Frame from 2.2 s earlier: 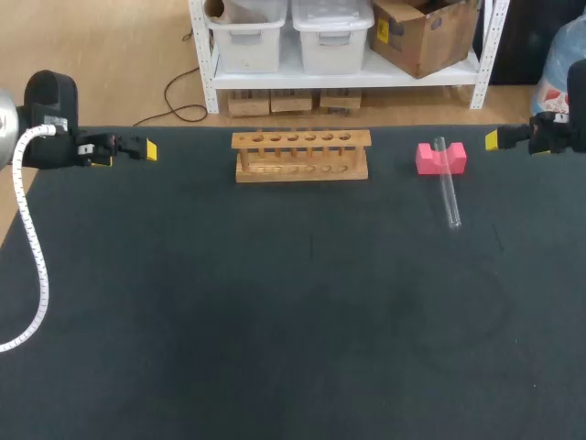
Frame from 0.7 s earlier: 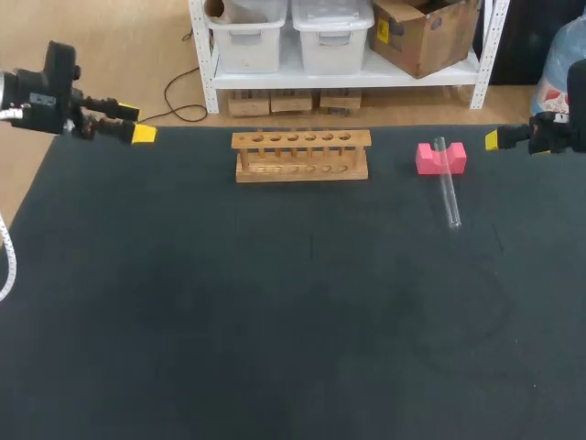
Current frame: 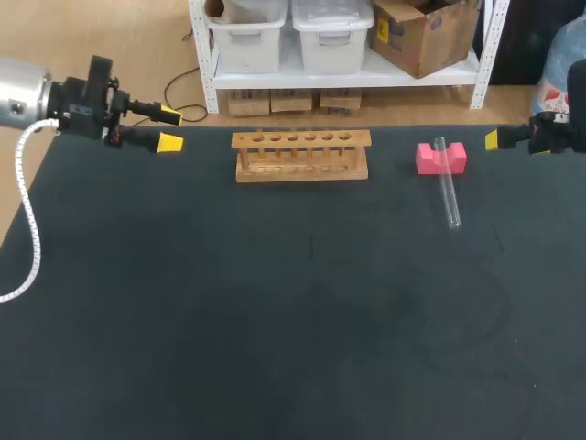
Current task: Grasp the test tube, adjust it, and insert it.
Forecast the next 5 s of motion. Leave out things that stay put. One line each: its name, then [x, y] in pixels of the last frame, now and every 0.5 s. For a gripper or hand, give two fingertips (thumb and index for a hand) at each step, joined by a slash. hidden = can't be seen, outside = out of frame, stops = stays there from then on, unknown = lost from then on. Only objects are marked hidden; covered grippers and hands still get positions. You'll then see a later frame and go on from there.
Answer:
robot's right gripper: [490, 145]/[531, 148] [490, 145]/[531, 148] [490, 145]/[531, 148] [485, 142]/[529, 141] [463, 147]/[511, 142] [443, 160]/[491, 152] [433, 174]/[481, 164] [427, 182]/[475, 172] [426, 184]/[475, 175] [422, 185]/[471, 180] [429, 185]/[465, 181]

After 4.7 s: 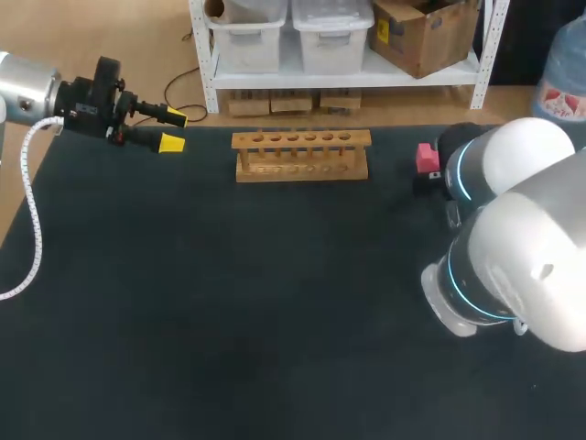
clear glass test tube: [447, 182] [447, 182] [447, 182] [448, 182] [448, 178] [443, 167] [427, 164] [402, 162] [367, 152] [346, 148] [338, 143]
robot's right gripper: [424, 186]/[470, 181] [433, 185]/[460, 182] [438, 185]/[458, 183] [442, 185]/[453, 184] [444, 180]/[455, 179] [438, 170]/[450, 170] [430, 161]/[443, 160] [396, 165]/[409, 163] [363, 153]/[375, 151] [337, 157]/[349, 156] [331, 149]/[343, 149]

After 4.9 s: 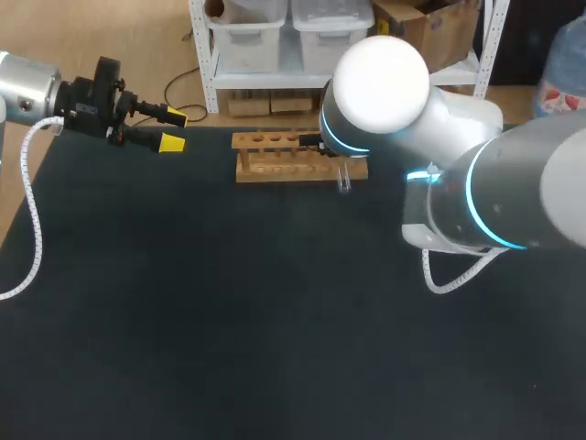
clear glass test tube: [339, 142] [334, 146] [330, 162] [329, 164] [329, 163] [333, 148] [346, 148] [352, 148] [352, 146] [351, 136] [350, 131]
human hand: outside outside outside outside outside outside outside [394, 103]/[383, 126] [369, 114]/[356, 148] [351, 120]/[331, 154] outside
robot's right gripper: [333, 150]/[345, 149] [327, 152]/[338, 151] [324, 158]/[335, 158] [324, 160]/[335, 160] [323, 160]/[335, 160] [328, 146]/[340, 146] [343, 143]/[356, 143] stops

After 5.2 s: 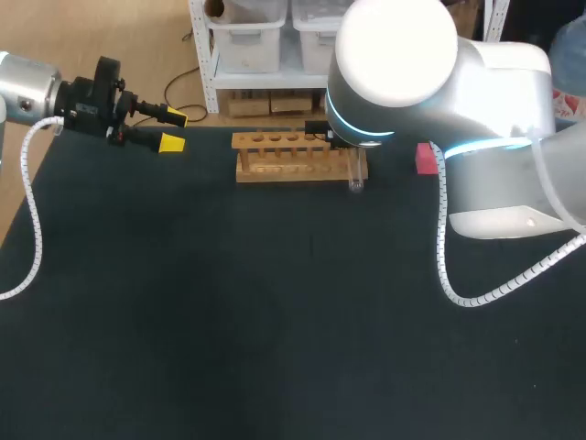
clear glass test tube: [350, 132] [350, 132] [348, 135] [342, 137] [335, 141] [331, 141] [329, 155] [328, 168] [327, 171] [325, 164] [329, 156]
robot's right gripper: [345, 143]/[358, 143] [345, 143]/[358, 143] [345, 145]/[358, 145] [338, 150]/[350, 150] [331, 156]/[343, 156] [327, 157]/[339, 157] [325, 162]/[336, 162] [323, 168]/[335, 168] [324, 171]/[335, 171] [320, 163]/[332, 164] [325, 155]/[338, 156]

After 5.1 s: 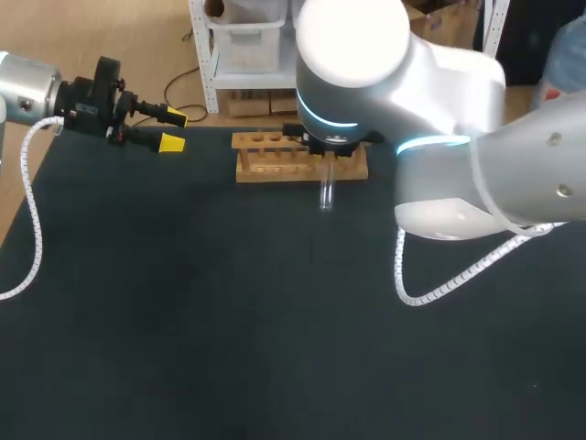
clear glass test tube: [330, 155] [337, 157] [338, 158] [338, 158] [337, 144] [337, 140] [336, 141] [333, 142] stops
human hand: outside outside [513, 86]/[504, 112] [379, 121]/[364, 159] [340, 126]/[328, 168] outside outside outside outside outside outside

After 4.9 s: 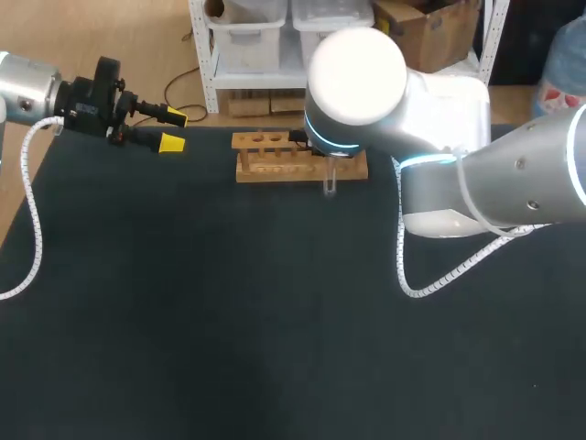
clear glass test tube: [331, 144] [331, 146] [329, 157] [326, 166] [325, 167] [326, 151] [326, 134] [331, 121] [335, 107] [334, 96] [333, 88]
robot's right gripper: [326, 152]/[337, 153] [326, 154]/[337, 155] [322, 160]/[333, 161] [320, 166]/[332, 167] [321, 169]/[332, 170] [319, 157]/[330, 158] [322, 133]/[334, 135] [326, 112]/[338, 113] [328, 111]/[341, 112] [330, 94]/[342, 95] [328, 81]/[340, 82]

